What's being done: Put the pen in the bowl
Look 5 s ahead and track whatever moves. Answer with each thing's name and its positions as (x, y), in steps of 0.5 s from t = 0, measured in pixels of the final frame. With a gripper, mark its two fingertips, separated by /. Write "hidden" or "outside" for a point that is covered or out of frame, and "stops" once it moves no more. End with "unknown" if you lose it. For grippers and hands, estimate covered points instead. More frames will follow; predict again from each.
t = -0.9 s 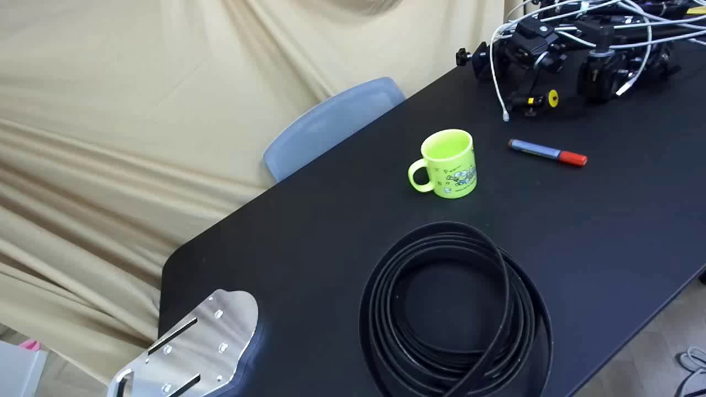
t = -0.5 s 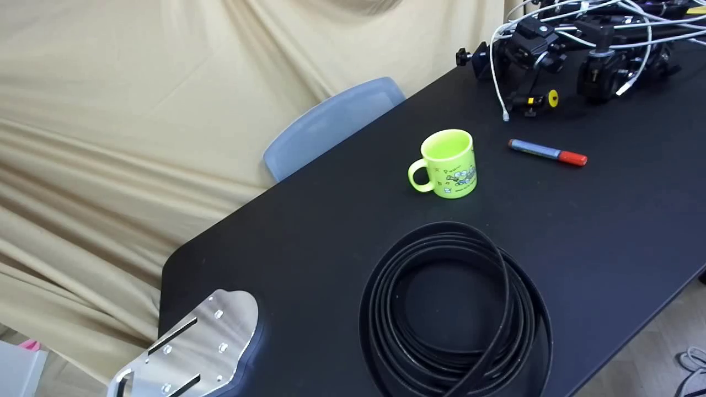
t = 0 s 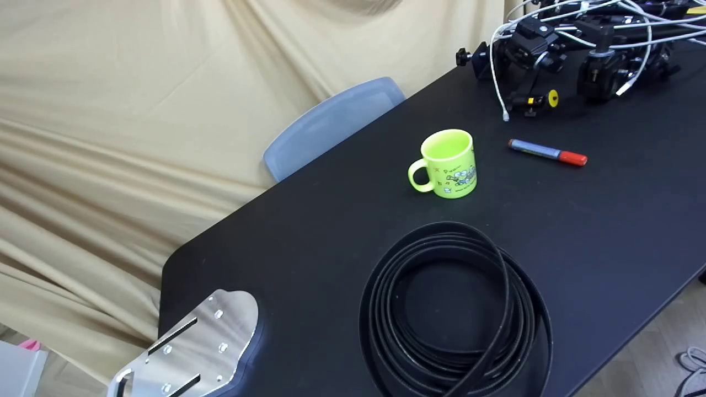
black robot gripper: outside outside outside (600, 51)/(614, 40) (599, 71)/(613, 59) (588, 108)/(600, 90) (567, 147)/(576, 122) (556, 161)/(563, 136) (549, 163)/(556, 140) (549, 157)/(552, 147) (545, 148)/(547, 141)

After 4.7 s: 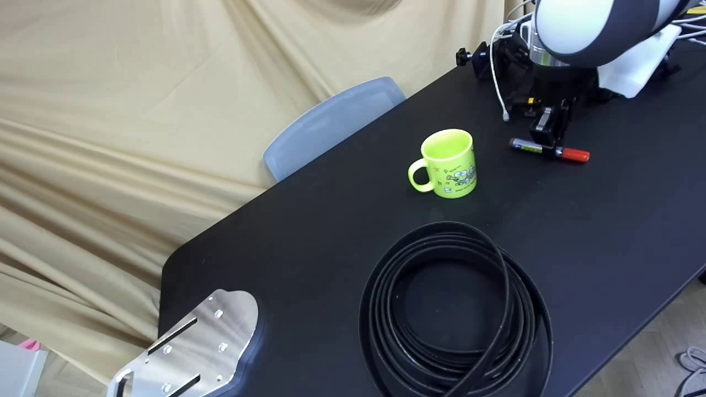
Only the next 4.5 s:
marker pen with red cap: (549, 150) (545, 139) (539, 126) (527, 106) (524, 98) (529, 103) (502, 104) (483, 110) (470, 128) (457, 150)
black robot gripper: (548, 156)/(550, 149) (544, 144)/(546, 137) (538, 131)/(540, 124) (524, 111)/(527, 104) (520, 104)/(523, 98) (525, 110)/(528, 103) (497, 110)/(501, 104) (477, 116)/(482, 110) (465, 126)/(473, 114) (456, 137)/(467, 118)

